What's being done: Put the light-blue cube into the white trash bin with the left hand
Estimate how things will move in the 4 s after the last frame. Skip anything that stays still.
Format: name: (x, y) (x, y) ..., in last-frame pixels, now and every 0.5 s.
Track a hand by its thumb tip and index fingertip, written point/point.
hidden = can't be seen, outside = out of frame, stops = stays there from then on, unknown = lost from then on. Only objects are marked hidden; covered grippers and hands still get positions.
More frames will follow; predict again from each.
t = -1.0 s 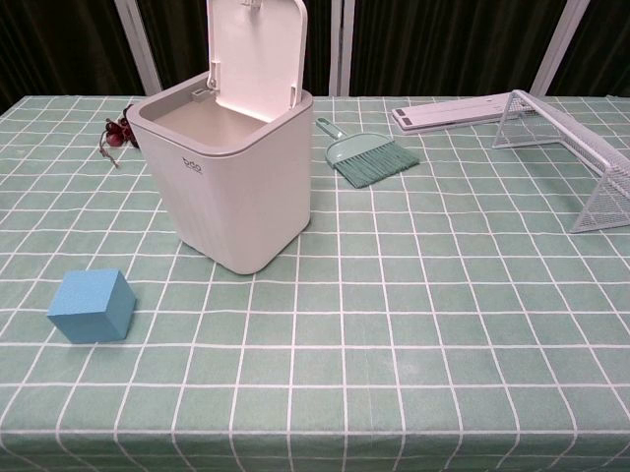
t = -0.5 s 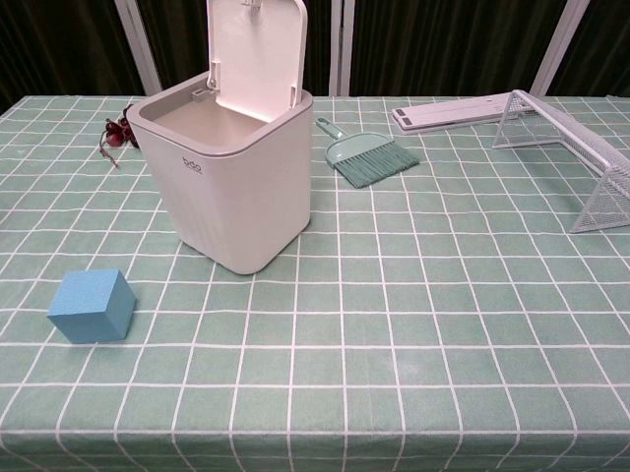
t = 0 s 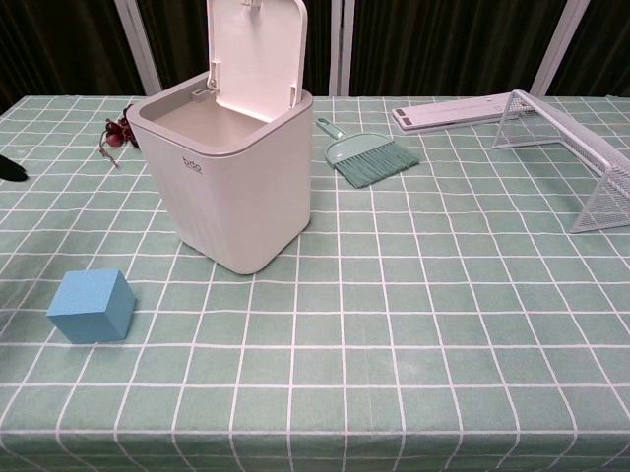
light-blue cube: (92, 306) (92, 306) (90, 307) (75, 294) (34, 191) (43, 50) (138, 31) (188, 48) hidden
left robot hand: (0, 295)/(28, 178) (50, 344)/(128, 225) (75, 352)/(141, 253) (77, 329)/(121, 264) (41, 212)/(57, 160) (47, 64)/(59, 18) (151, 50)/(180, 6) (162, 77)/(187, 9) (104, 86)/(123, 0)

